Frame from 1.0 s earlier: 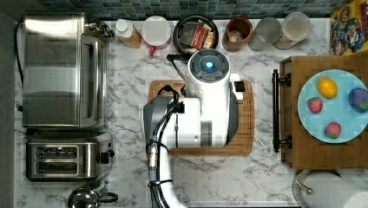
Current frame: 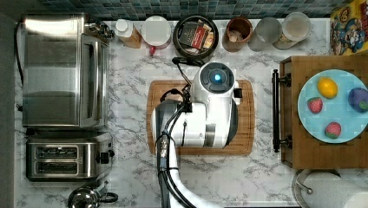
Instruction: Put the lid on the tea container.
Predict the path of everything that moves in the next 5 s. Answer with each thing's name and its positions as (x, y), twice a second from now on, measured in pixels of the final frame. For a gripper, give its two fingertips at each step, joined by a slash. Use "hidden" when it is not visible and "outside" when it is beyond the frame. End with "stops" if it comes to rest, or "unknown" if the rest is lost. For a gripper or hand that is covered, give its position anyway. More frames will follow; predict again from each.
round wooden lid: hidden (194, 105) (195, 92) (195, 80) (197, 62) (199, 34) (199, 28) (197, 30) (195, 32) hidden hidden
gripper: (201, 111)/(191, 103) (200, 113)/(190, 105) (202, 107)/(192, 99) (202, 91)/(191, 83) (206, 77)/(195, 68) (210, 40)/(198, 30) (208, 40)/(197, 32) (201, 48)/(191, 40) (199, 45)/(189, 38) (199, 39)/(188, 31) (198, 37)/(187, 30)

